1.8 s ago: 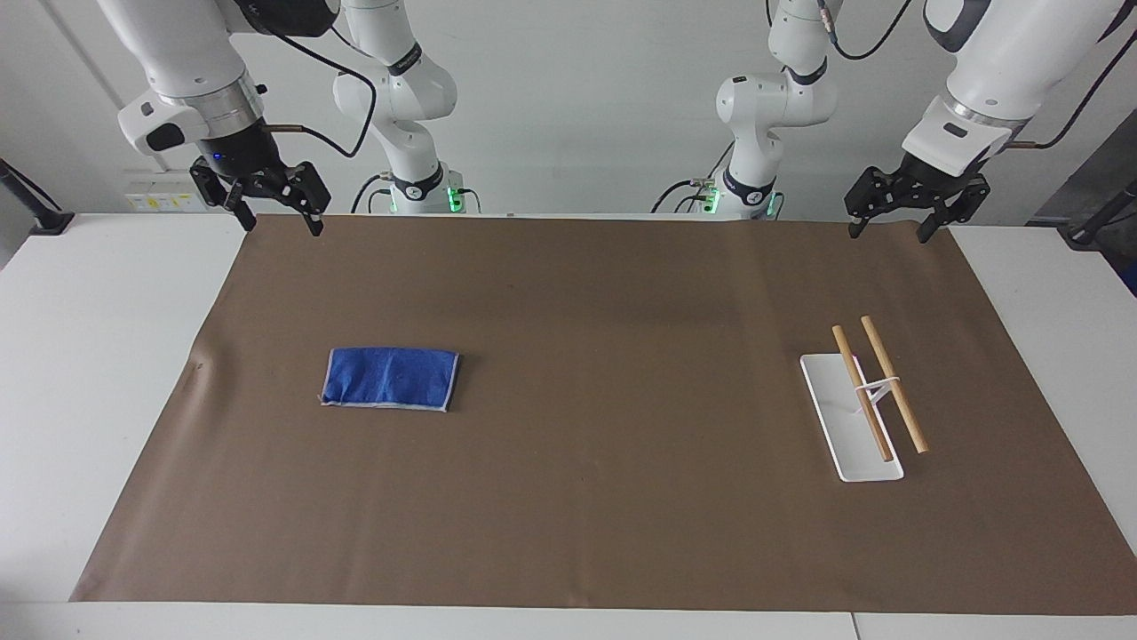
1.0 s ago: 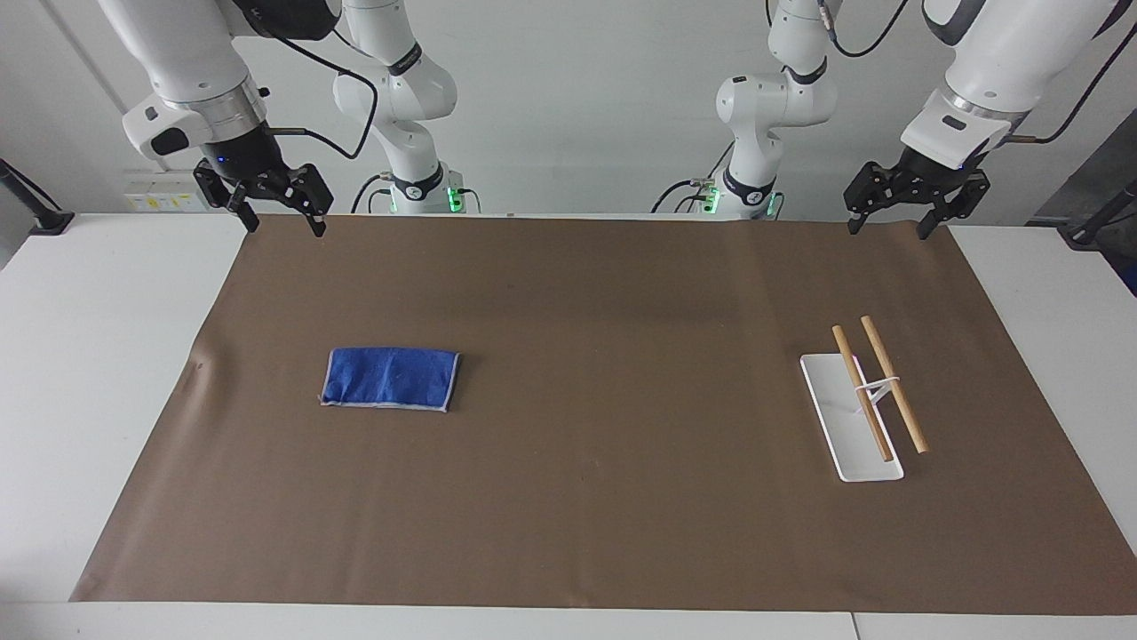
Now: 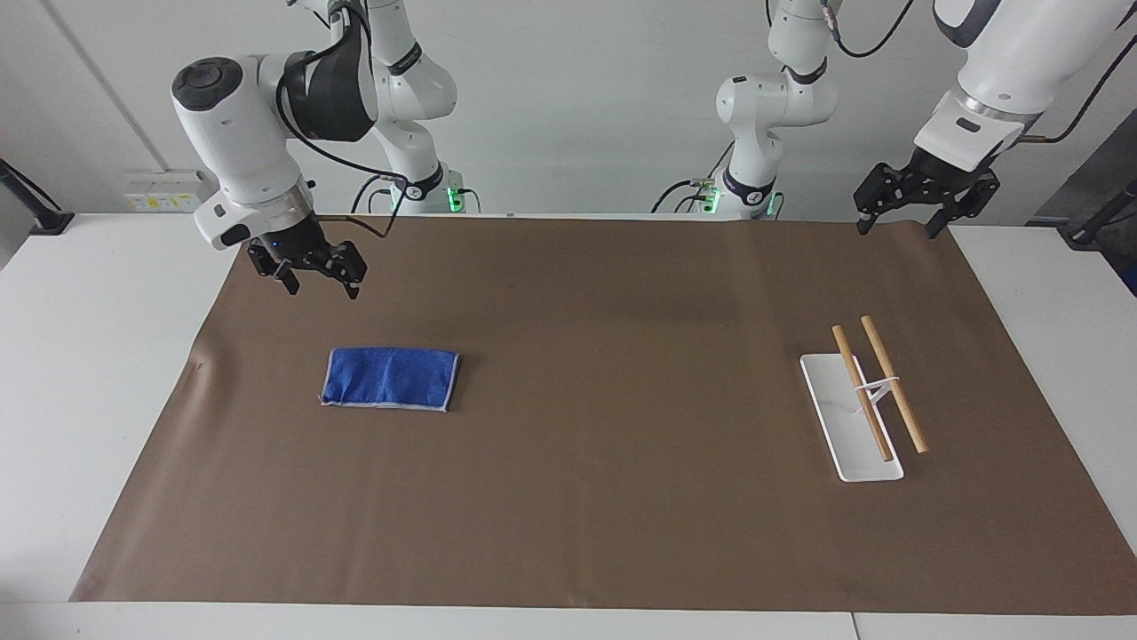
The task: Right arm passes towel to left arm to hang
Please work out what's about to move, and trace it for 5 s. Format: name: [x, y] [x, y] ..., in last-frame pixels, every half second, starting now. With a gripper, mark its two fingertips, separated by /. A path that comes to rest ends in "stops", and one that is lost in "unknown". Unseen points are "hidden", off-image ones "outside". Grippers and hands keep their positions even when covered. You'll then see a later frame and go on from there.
blue towel: [389, 379] [389, 379] [389, 379] [389, 379] [392, 384] [413, 379] [468, 359] [550, 325] [616, 288] [641, 273] [643, 272]
robot's left gripper: [865, 230]/[928, 232] [865, 230]/[928, 232] [865, 229]/[928, 232] [865, 229]/[928, 232] [865, 229]/[928, 232] [865, 229]/[928, 232] [859, 229]/[923, 232] [834, 247]/[892, 252] [771, 261]/[804, 262] [708, 260]/[720, 253] [678, 264]/[671, 253]
robot's right gripper: [298, 291]/[353, 295] [348, 355]/[399, 356] [358, 377]/[406, 377] [361, 383]/[408, 384] [381, 388]/[395, 388] [392, 377]/[394, 376] [454, 353]/[456, 353] [537, 322]/[539, 321] [600, 285]/[602, 284] [629, 269]/[630, 268] [629, 269]/[630, 268]

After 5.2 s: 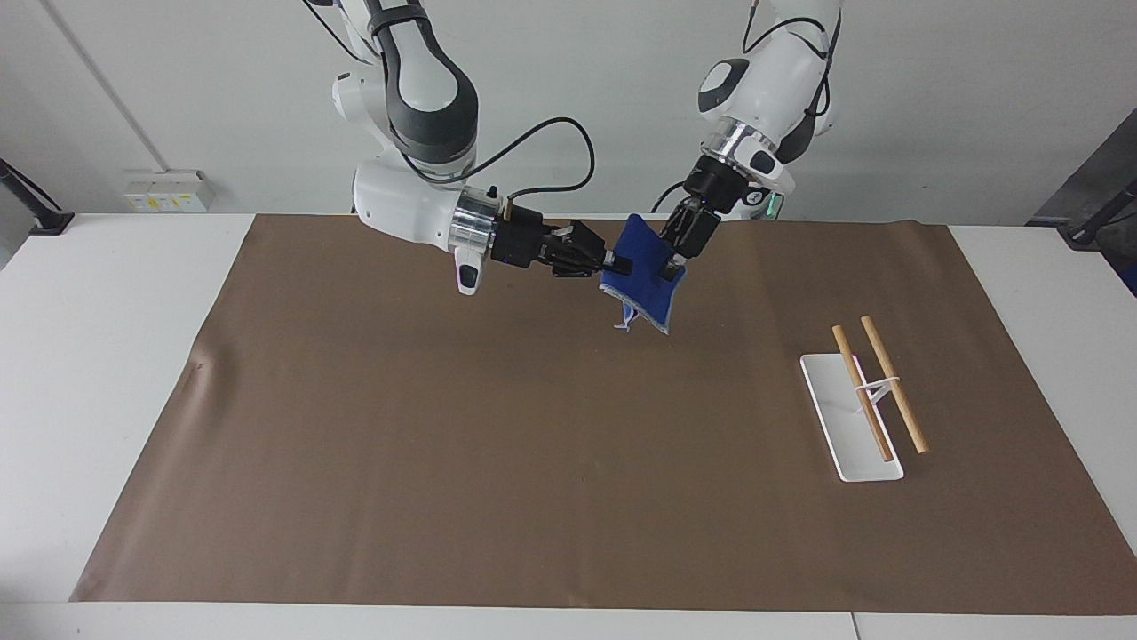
blue towel: [643, 272] [650, 275] [660, 279] [714, 321] [789, 375] [867, 404] [902, 404] [911, 399] [895, 405] [883, 411] [883, 411]
robot's left gripper: [666, 279]/[654, 269] [672, 290]/[666, 288] [684, 294]/[683, 294] [729, 318]/[728, 318] [806, 380]/[805, 380] [912, 399]/[911, 398] [973, 398]/[971, 398] [992, 391]/[987, 390] [1024, 387]/[966, 377] [1025, 385]/[977, 369] [980, 396]/[974, 379]
robot's right gripper: [629, 269]/[630, 268] [628, 271]/[629, 270] [634, 273]/[635, 272] [615, 301]/[632, 286] [520, 344]/[565, 328] [441, 351]/[495, 350] [347, 306]/[405, 315] [256, 238]/[315, 250] [254, 234]/[314, 245] stops

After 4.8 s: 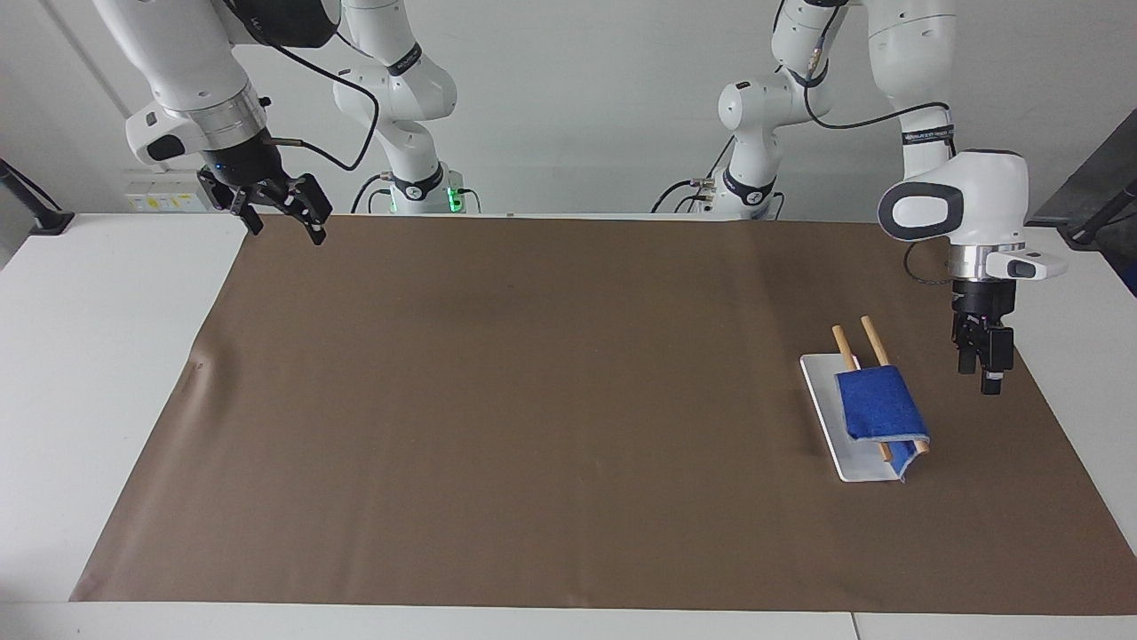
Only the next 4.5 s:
robot's left gripper: [996, 392]/[972, 374] [934, 400]/[956, 390] [886, 394]/[933, 397] [869, 366]/[930, 380] [846, 327]/[912, 341] [859, 282]/[930, 291] [843, 262]/[912, 269] [842, 244]/[907, 250] [851, 243]/[915, 244] [852, 244]/[916, 245]

